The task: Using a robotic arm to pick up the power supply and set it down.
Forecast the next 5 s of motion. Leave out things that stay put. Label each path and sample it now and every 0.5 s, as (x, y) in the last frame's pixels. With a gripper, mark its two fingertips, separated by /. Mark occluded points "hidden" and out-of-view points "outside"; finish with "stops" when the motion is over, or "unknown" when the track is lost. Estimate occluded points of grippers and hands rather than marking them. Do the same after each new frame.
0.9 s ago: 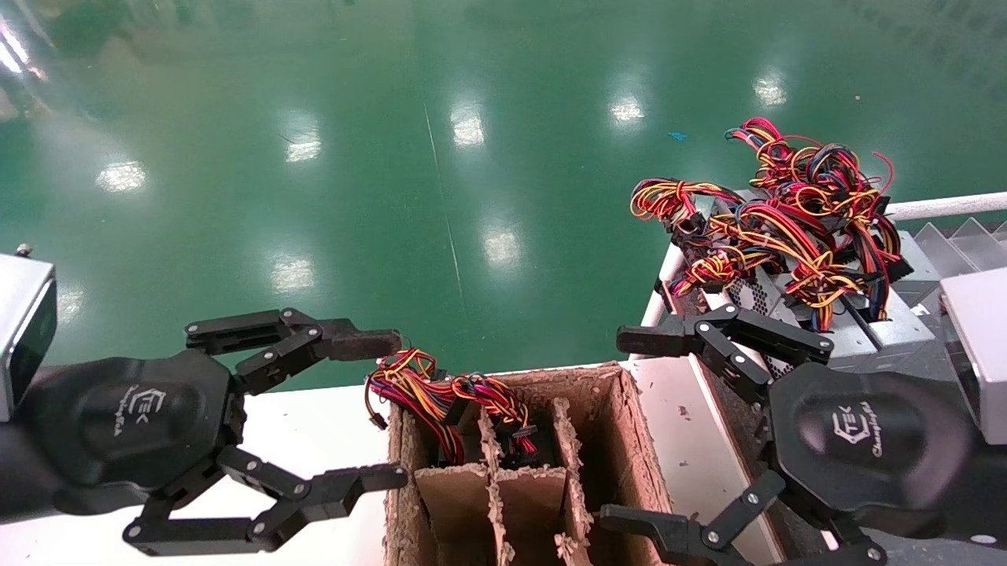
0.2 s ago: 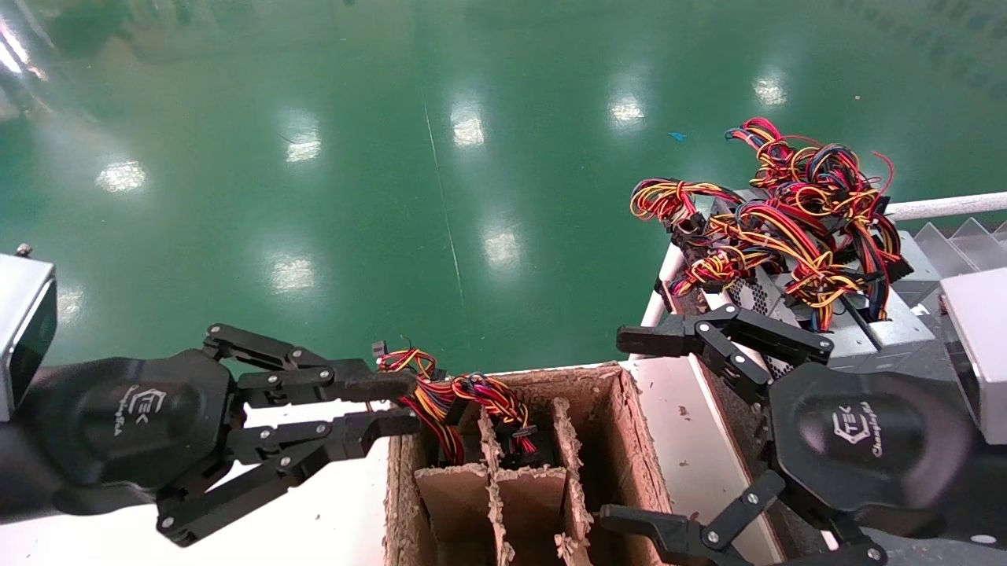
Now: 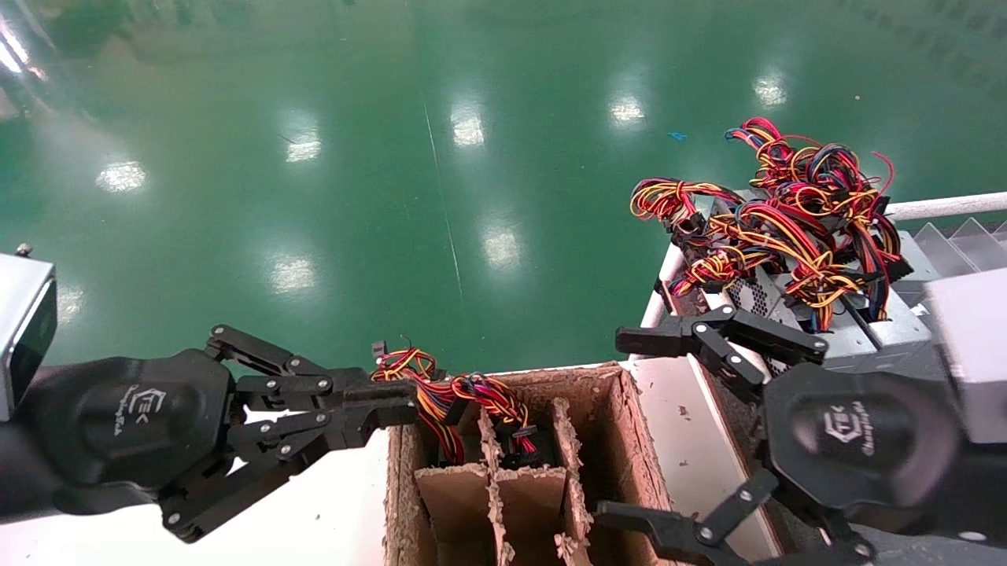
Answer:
gray power supply with colored cables: (521, 450) (521, 450) (521, 450) (521, 450) (523, 446) (536, 419) (628, 210) hidden hidden (996, 410) (949, 363)
robot's left gripper: (417, 419)/(416, 390) (417, 409)/(417, 399) (416, 424)/(416, 386) (406, 461)/(406, 357) (387, 495)/(391, 335) (381, 503)/(386, 330) stops
robot's right gripper: (598, 499)/(611, 369) (548, 441)/(573, 359) (498, 427)/(524, 361) (483, 418)/(504, 370) (482, 407)/(491, 387) (500, 352)/(504, 344) (655, 30)/(661, 21) outside outside outside outside

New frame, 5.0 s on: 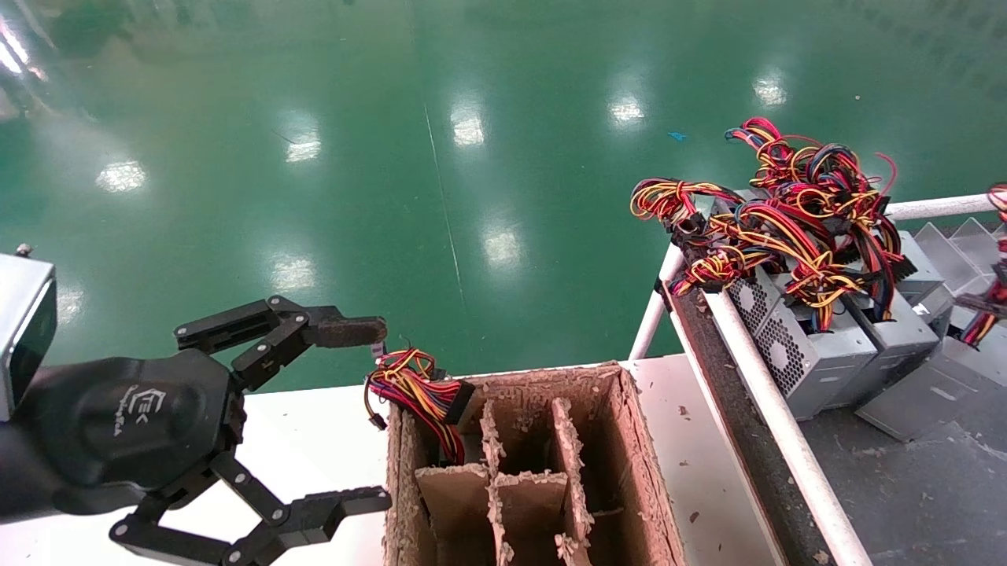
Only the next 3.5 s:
gray power supply with colored cables: (949, 363) (927, 319) (911, 325) stops
robot's right gripper: outside (989, 184)/(997, 179) (974, 174)/(990, 164) (867, 211)/(899, 183) (762, 280)/(798, 225) (683, 361)/(710, 278) (621, 473)/(634, 348) (602, 536)/(608, 384)

